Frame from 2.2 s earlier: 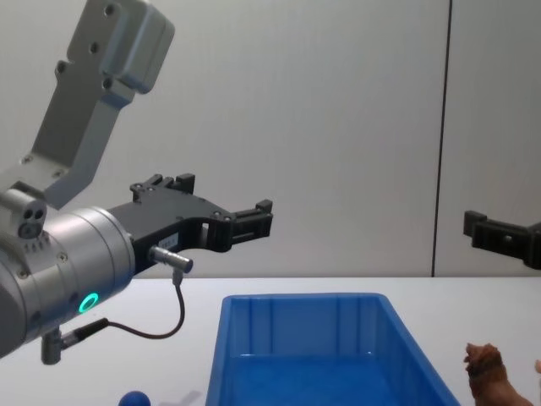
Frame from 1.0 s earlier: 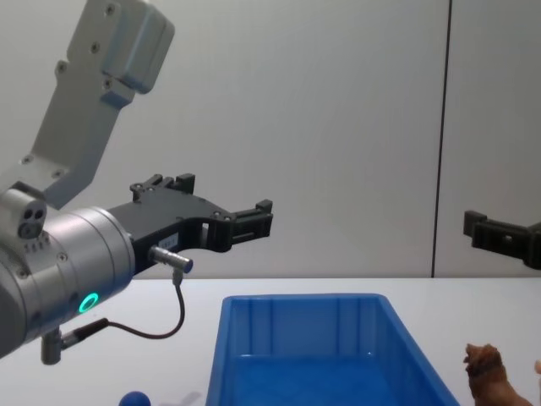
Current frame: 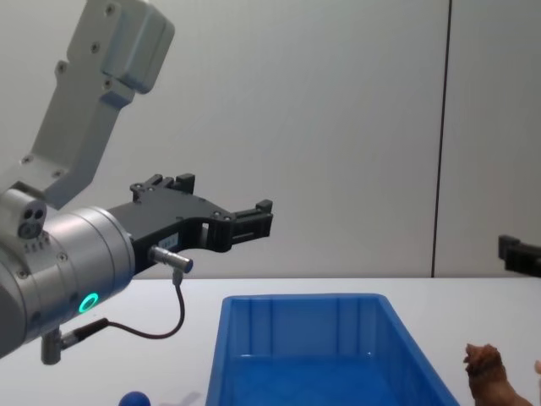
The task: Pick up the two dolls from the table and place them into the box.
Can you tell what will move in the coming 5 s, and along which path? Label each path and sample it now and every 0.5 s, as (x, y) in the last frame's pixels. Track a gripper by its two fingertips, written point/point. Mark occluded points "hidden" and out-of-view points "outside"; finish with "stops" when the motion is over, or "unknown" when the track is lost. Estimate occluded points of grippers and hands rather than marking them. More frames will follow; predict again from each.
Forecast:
pink toy pig: (539, 379) (539, 379) (539, 379) (539, 379) (539, 379) (520, 348) (497, 310) (475, 272) (381, 332) (292, 401) (292, 401)
robot's right gripper: (504, 248)/outside (530, 298)/outside (539, 354)/outside (528, 395)/outside outside outside outside (476, 270)/(504, 263) (372, 277)/(407, 266) (345, 290)/(411, 271) (398, 296)/(470, 278)

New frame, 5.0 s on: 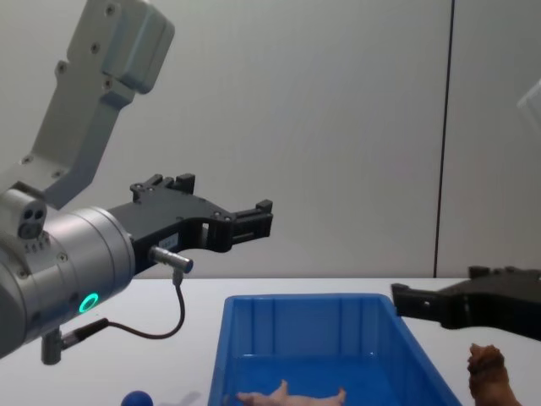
brown toy lion: (493, 387) (493, 387) (493, 387) (489, 384) (486, 368) (475, 308) (407, 280) (335, 348) (306, 364) (300, 367) (300, 367)
robot's left gripper: (191, 186)/(263, 212) (191, 186)/(263, 212) (191, 186)/(263, 212) (191, 186)/(263, 212) (191, 186)/(263, 212) (191, 186)/(263, 212) (191, 186)/(263, 212) (191, 186)/(263, 212) (191, 186)/(263, 212) (191, 186)/(263, 212) (171, 205)/(243, 229)
robot's right gripper: (398, 296)/(470, 278) (442, 330)/(519, 310) (460, 383)/(537, 364) outside/(516, 404) (477, 397)/(504, 390) (469, 321)/(495, 314) (397, 275)/(421, 269) (335, 285)/(380, 270) (353, 287)/(420, 268) (425, 284)/(498, 271) (453, 284)/(529, 272)

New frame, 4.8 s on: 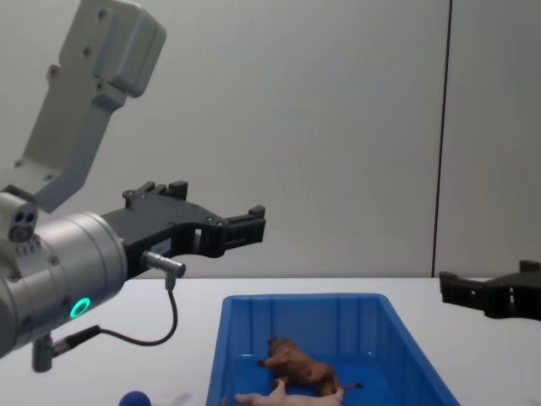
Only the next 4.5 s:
rounded blue toy: (135, 403) (135, 403) (135, 403) (135, 403) (135, 403) (145, 381) (161, 345) (178, 308) hidden hidden
robot's left gripper: (184, 193)/(256, 217) (140, 238)/(213, 260) (105, 291)/(178, 311) (95, 343)/(167, 363) (101, 382)/(164, 399) (125, 400)/outside (138, 383)/(157, 388) (157, 308)/(172, 313) (217, 239)/(229, 244) (286, 199)/(326, 216)
robot's right gripper: (445, 284)/(520, 272) (459, 284)/(536, 273) (463, 284)/(539, 273) stops

